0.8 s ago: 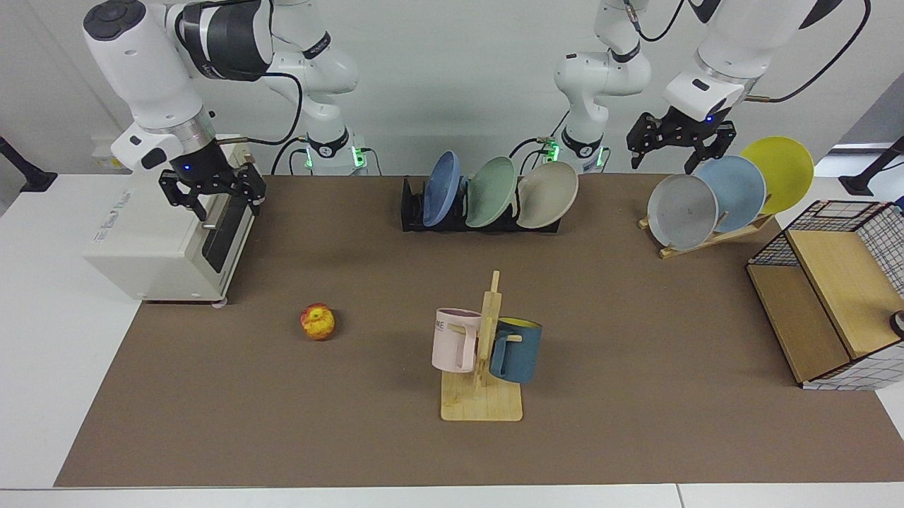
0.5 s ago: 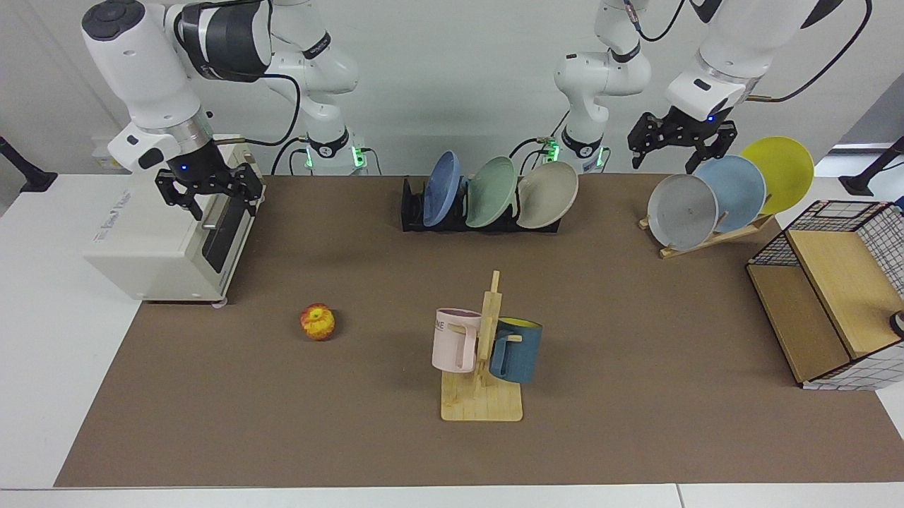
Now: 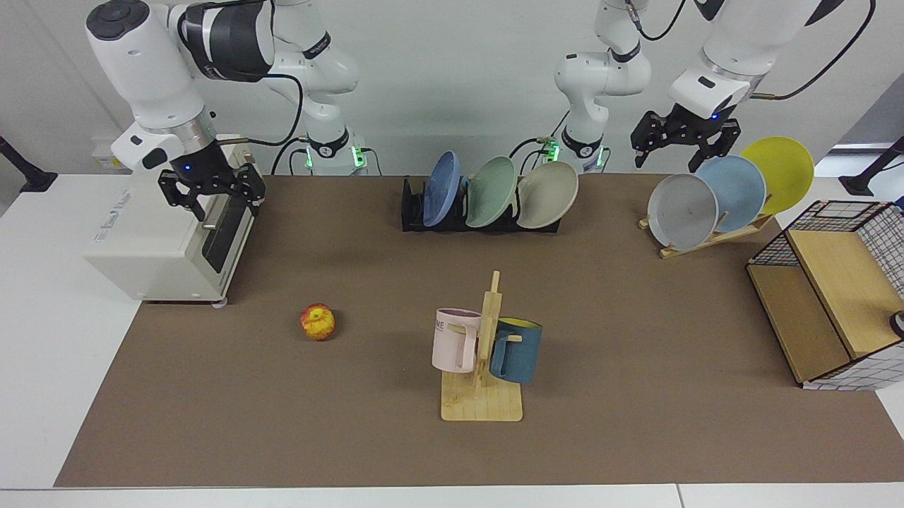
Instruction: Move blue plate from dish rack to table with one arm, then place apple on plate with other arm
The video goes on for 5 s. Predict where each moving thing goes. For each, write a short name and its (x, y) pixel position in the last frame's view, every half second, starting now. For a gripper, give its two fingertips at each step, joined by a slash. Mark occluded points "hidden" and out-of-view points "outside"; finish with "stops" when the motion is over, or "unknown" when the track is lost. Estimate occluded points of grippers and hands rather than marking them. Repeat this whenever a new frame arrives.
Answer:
red-yellow apple: (318, 322) (318, 322) (318, 324) (318, 326) (318, 326) (315, 324) (298, 299) (282, 267) (281, 257) (293, 256) (315, 271)
blue plate: (442, 189) (442, 189) (442, 189) (442, 189) (442, 189) (442, 190) (440, 190) (445, 179) (466, 187) (495, 206) (518, 243)
left gripper: (201, 220)/(256, 216) (244, 263)/(298, 255) (280, 319)/(330, 312) (292, 338)/(339, 330) (299, 339)/(338, 332) (299, 336)/(333, 329) (281, 312)/(319, 306) (265, 281)/(304, 275) (263, 271)/(303, 265) (275, 271)/(316, 264) (297, 285)/(336, 277)
right gripper: (638, 167)/(692, 172) (634, 163)/(688, 169) (590, 159)/(639, 166) (520, 157)/(565, 169) (468, 160)/(509, 173) (443, 165)/(475, 176) (446, 170)/(463, 176) (452, 158)/(464, 161) (474, 162)/(485, 164) (509, 180)/(519, 185) (543, 220)/(548, 229)

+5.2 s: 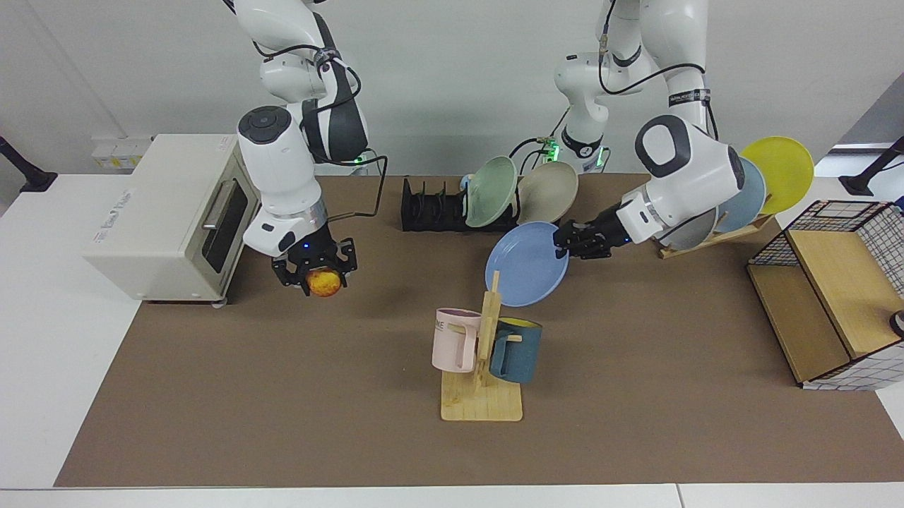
red-yellow apple: (325, 281) (341, 275) (349, 268) (397, 259) (434, 262) (474, 266) (486, 274) stops
blue plate: (527, 264) (517, 279) (495, 282) (482, 288) stops
left gripper: (307, 295)/(345, 286) (324, 288)/(361, 281) (332, 281)/(369, 275) (381, 271)/(415, 266) (418, 274)/(451, 269) (458, 277)/(492, 273) (470, 284)/(503, 278) (465, 289)/(504, 282) (460, 290)/(501, 284) (425, 294)/(472, 291) (351, 287)/(402, 285)
right gripper: (555, 243)/(558, 253) (546, 263)/(547, 272) (524, 268)/(523, 277) (518, 263)/(525, 273) (542, 249)/(565, 259) (586, 224)/(617, 234) (613, 209)/(650, 216) (633, 186)/(684, 195) (634, 184)/(685, 192) stops

